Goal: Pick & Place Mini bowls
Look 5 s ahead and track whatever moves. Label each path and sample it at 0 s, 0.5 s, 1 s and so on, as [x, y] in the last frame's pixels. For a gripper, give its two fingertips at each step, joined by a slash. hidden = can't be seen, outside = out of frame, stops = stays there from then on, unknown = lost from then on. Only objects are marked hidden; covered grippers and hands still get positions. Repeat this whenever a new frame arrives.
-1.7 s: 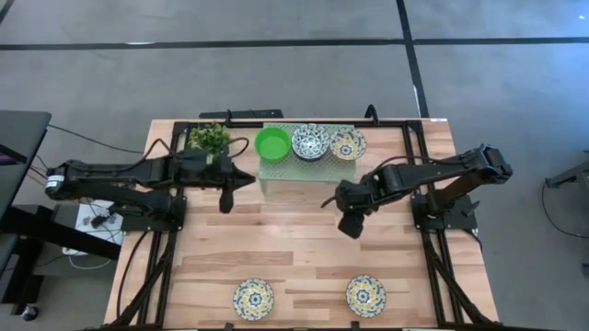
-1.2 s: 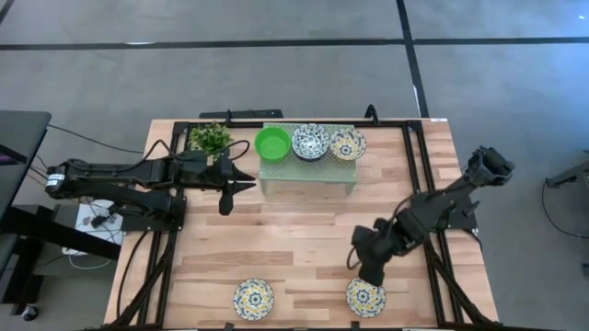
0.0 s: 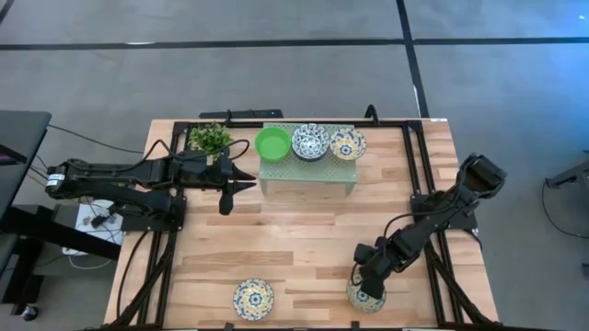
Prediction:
yellow patterned mini bowl: [366, 292] [359, 291] [336, 261] [332, 224] [343, 186] [354, 148] [355, 140] [353, 140] [350, 143] stops
robot's right gripper: [368, 280]/[371, 271] [365, 280]/[365, 278] [331, 245]/[331, 245] [347, 201]/[348, 201] [366, 149]/[366, 149] [369, 135]/[369, 135] [368, 129]/[368, 128] [364, 131]/[364, 131] [359, 136]/[359, 136] stops

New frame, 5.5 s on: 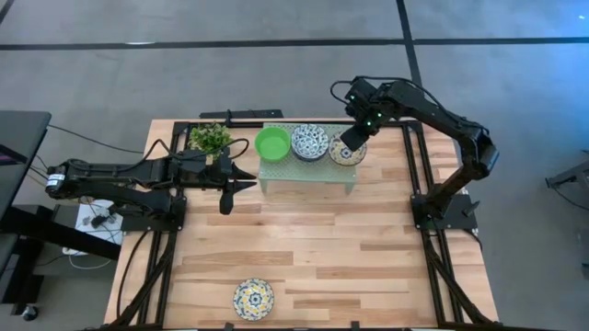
robot's left gripper: [256, 178]/[256, 183] [256, 178]/[256, 183] [256, 178]/[256, 183] [256, 179]/[256, 184] [247, 241]/[243, 245] [244, 277]/[238, 284] [240, 293]/[234, 300] stops
robot's right gripper: [355, 139]/[357, 137] [355, 141]/[357, 138] [356, 138]/[358, 136] [355, 133]/[357, 131] [339, 177]/[339, 174] [326, 235]/[324, 231] [312, 256]/[310, 252] [302, 258]/[300, 254] [295, 273]/[287, 262] [283, 290]/[274, 279] [283, 290]/[274, 280]

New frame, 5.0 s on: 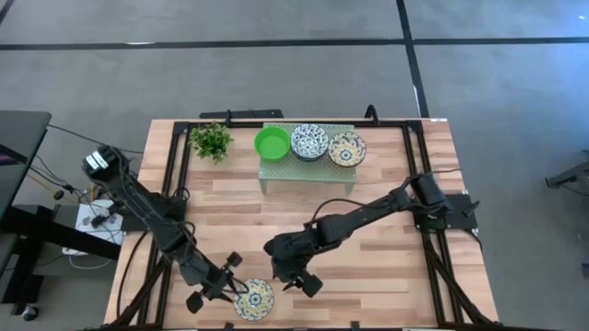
yellow patterned mini bowl: [253, 300] [254, 298] [253, 292] [258, 275] [276, 253] [280, 250] [284, 246] [285, 241] [284, 236] [296, 229] [335, 176]
robot's left gripper: [238, 295]/[233, 300] [236, 301]/[231, 306] [241, 295]/[236, 299] [244, 291]/[244, 291] [267, 266]/[266, 266] [274, 254]/[274, 254] [273, 255]/[272, 256] [274, 255]/[273, 255] [281, 252]/[277, 256] [286, 241]/[280, 250] [285, 233]/[280, 241]
robot's right gripper: [283, 290]/[274, 280] [291, 284]/[283, 273] [292, 284]/[284, 273] [297, 282]/[289, 271] [321, 250]/[315, 237] [310, 240]/[302, 228] [302, 252]/[293, 242] [296, 254]/[292, 250] [293, 250]/[292, 248] [302, 244]/[302, 244] [332, 203]/[332, 202]

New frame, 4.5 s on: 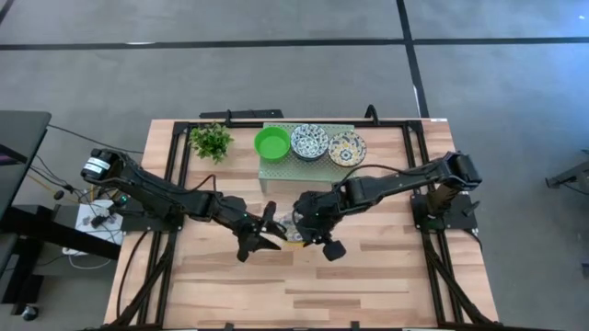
yellow patterned mini bowl: [296, 229] [335, 176] [349, 148] stops
robot's left gripper: [286, 241]/[280, 250] [285, 233]/[280, 241] [284, 227]/[280, 234] [284, 227]/[281, 234] [283, 227]/[281, 234] [283, 227]/[281, 234] [281, 201]/[280, 210] [244, 169]/[246, 177] [221, 187]/[220, 196] [226, 184]/[225, 192] [228, 194]/[227, 202]
robot's right gripper: [302, 244]/[302, 244] [332, 203]/[332, 202] [345, 162]/[345, 161] [344, 159]/[344, 158] [344, 160]/[344, 159] [343, 162]/[344, 157] [339, 160]/[340, 154] [361, 168]/[362, 162] [354, 190]/[354, 185] [369, 185]/[370, 180] [379, 181]/[379, 176]

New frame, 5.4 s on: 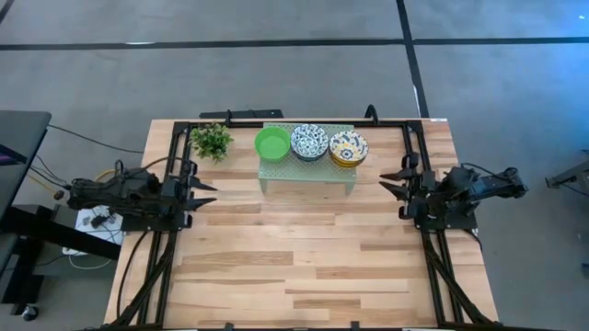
robot's right gripper: [379, 183]/[379, 177] [372, 188]/[373, 183] [372, 192]/[372, 186] [372, 196]/[372, 190] stops

